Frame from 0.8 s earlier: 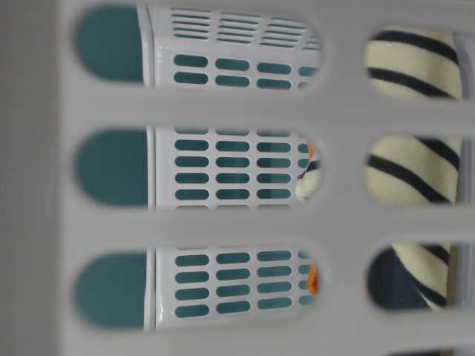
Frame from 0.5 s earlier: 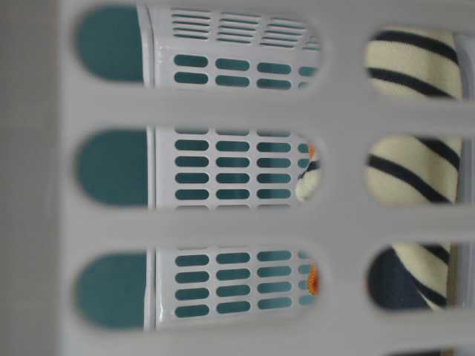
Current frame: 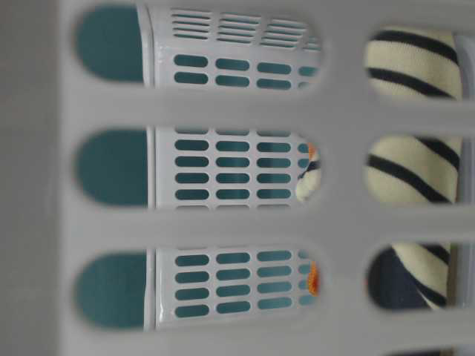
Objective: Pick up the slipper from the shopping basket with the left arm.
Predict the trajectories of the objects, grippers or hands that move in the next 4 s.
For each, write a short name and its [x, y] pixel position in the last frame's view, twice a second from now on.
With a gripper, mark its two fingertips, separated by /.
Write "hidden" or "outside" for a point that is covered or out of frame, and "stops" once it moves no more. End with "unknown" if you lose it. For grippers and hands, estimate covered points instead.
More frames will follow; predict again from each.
cream and navy striped slipper: [387, 185] [387, 185] [387, 185] [387, 185] [390, 185] [398, 186] [377, 186] [241, 187] [93, 189]
black two-finger gripper: outside [145, 174]/[137, 111] [239, 141]/[234, 113] [289, 142]/[284, 112] [345, 141]/[342, 113] [400, 139]/[398, 120] [375, 151]/[374, 137] outside outside

